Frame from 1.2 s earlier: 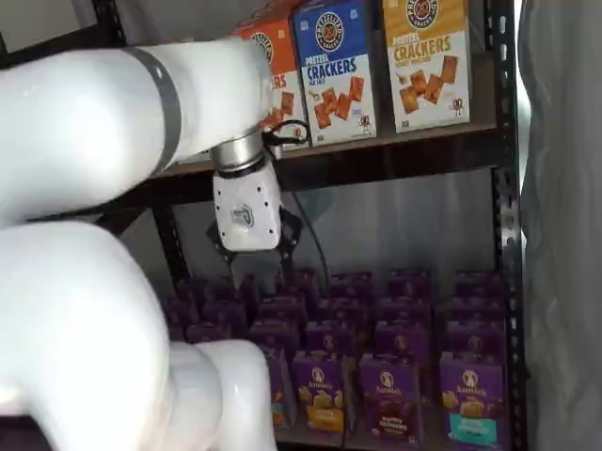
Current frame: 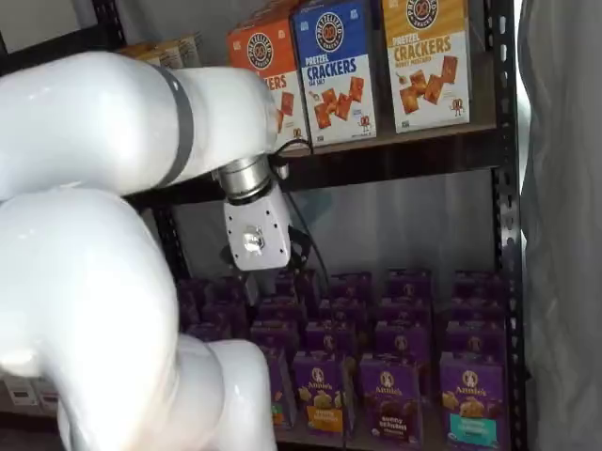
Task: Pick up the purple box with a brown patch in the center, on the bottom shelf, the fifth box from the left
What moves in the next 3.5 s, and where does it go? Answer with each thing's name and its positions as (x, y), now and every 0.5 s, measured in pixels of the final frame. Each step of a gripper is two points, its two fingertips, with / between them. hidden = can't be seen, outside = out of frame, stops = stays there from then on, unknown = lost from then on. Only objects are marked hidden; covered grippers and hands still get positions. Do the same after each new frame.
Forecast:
gripper: (256, 296)/(301, 292) (264, 315)/(307, 313) (279, 340)/(320, 339) (294, 366)/(334, 366) (309, 377)/(347, 377) (325, 376)/(361, 375) (338, 367)/(373, 366) (349, 359)/(384, 359)

